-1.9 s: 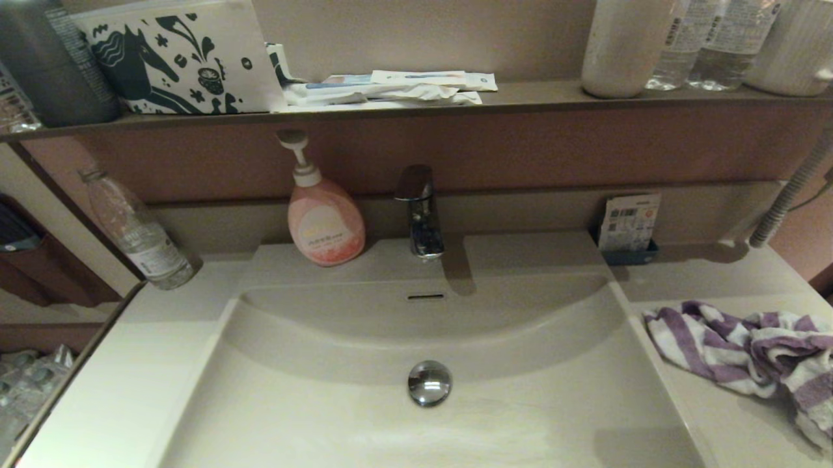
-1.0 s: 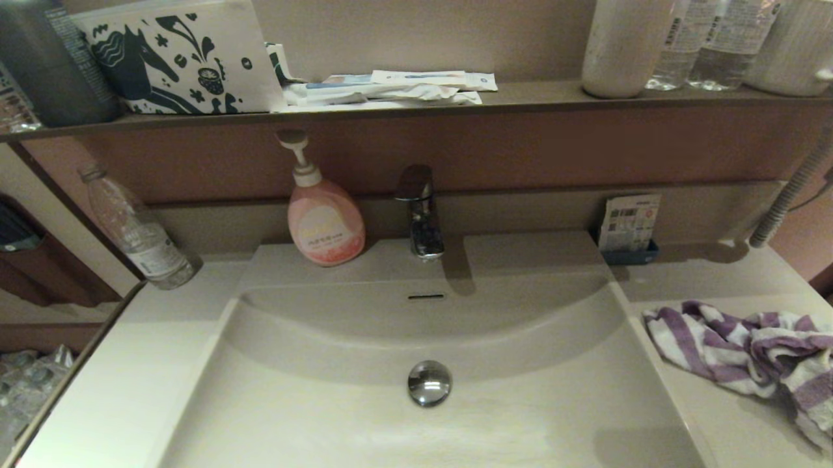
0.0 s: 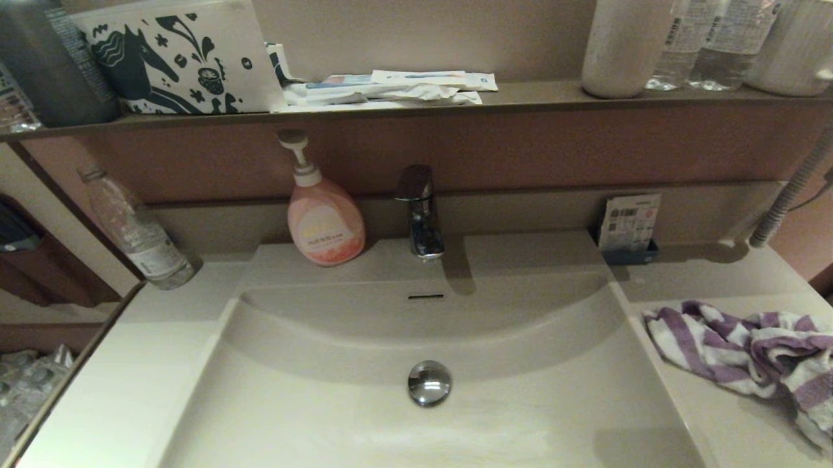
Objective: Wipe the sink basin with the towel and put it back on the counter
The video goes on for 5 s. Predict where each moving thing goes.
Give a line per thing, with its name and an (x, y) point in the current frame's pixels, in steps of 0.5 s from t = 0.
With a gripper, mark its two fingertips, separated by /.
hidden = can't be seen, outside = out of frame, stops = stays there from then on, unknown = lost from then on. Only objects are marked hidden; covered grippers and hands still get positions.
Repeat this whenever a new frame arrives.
robot's left gripper: outside outside outside (3, 279)/(6, 279) (158, 260)/(160, 260) (250, 248)/(251, 248) (308, 240)/(309, 240) (352, 238)/(354, 238) (385, 223)/(386, 223) (402, 206)/(403, 206) (398, 181)/(399, 181)

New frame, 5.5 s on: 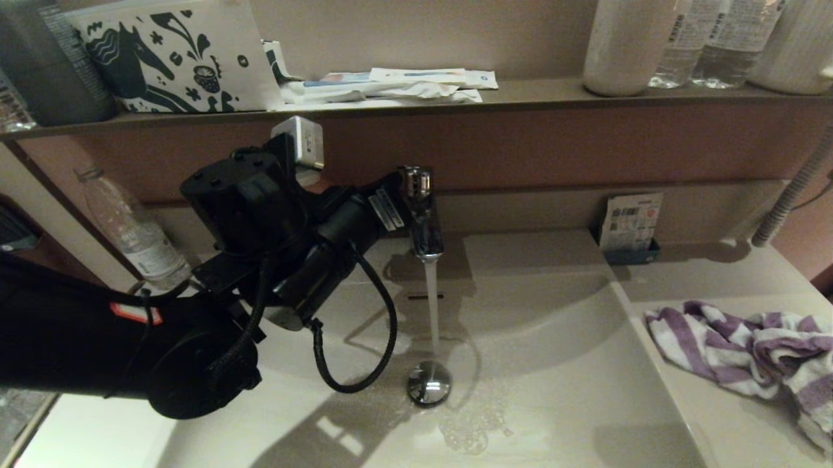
robot's left gripper: (395, 183)/(397, 183) (382, 208)/(383, 207) (373, 211)/(374, 211) (366, 207)/(368, 207) (364, 208)/(365, 208) (369, 200)/(371, 200) (392, 174)/(393, 173) (396, 144)/(397, 144) (404, 161)/(405, 161) (418, 201)/(419, 201) (384, 186)/(385, 186)

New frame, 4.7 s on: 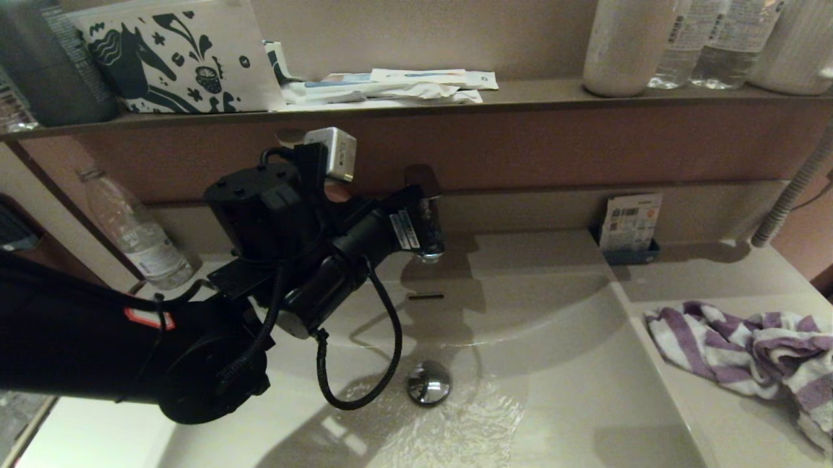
robot's left gripper: (418, 202)/(419, 202) (356, 196)/(358, 196) (233, 243)/(235, 244) (16, 271)/(18, 271) outside outside outside outside stops

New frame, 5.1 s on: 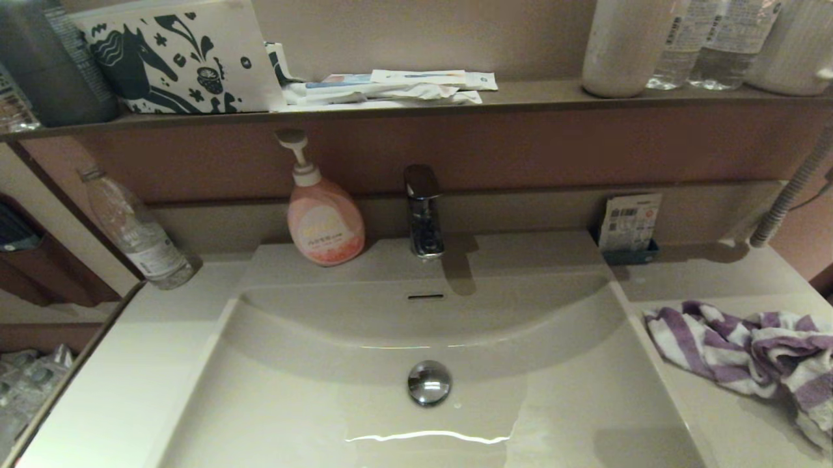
robot's right gripper: outside outside outside outside outside (815, 371)/outside (780, 372)/outside (775, 365)/outside (740, 368)/(795, 370) (771, 368)/(780, 368) (824, 358)/outside

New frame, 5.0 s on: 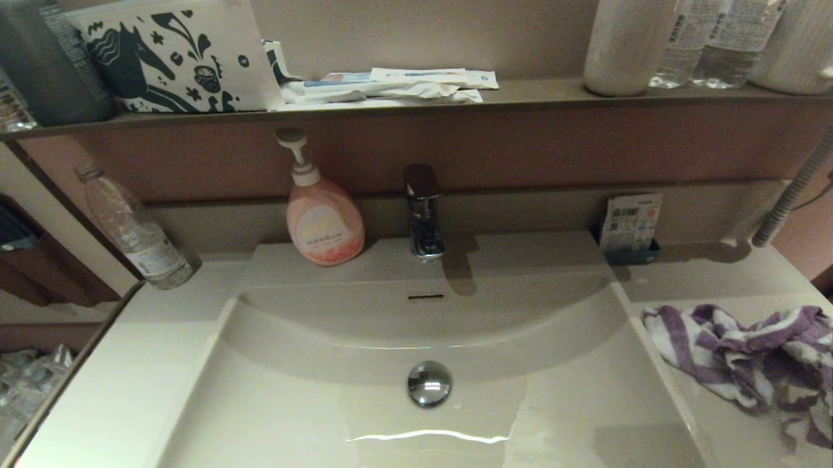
purple and white striped towel: (756, 359) (761, 369) (764, 356) (765, 306) (757, 228) (710, 178) (640, 149) (614, 255) (553, 380) (525, 423) (500, 438)
robot's right gripper: (824, 358)/outside outside outside outside outside outside outside (652, 9)/(642, 43) (573, 282)/(582, 285) (551, 378)/(561, 380) (535, 430)/(545, 431)

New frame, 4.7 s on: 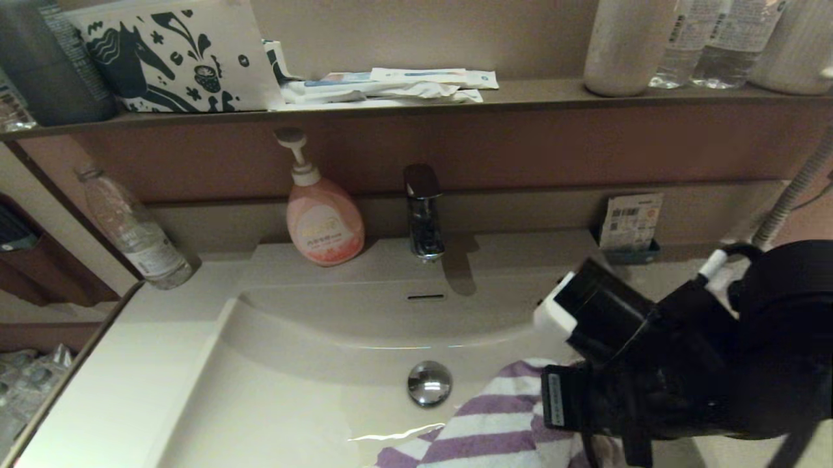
purple and white striped towel: (510, 430) (491, 445) (479, 451) (424, 448) (368, 446) (349, 432) (354, 410) (359, 389) (402, 374) (448, 360) (495, 346)
robot's right gripper: (540, 405)/(550, 406) (521, 449)/(530, 450) (468, 467)/outside outside (329, 463)/(338, 462) (277, 424)/(286, 422) (292, 378)/(300, 376) (338, 347)/(345, 346) (398, 347)/(405, 346) (468, 351)/(474, 351) (515, 376)/(521, 376)

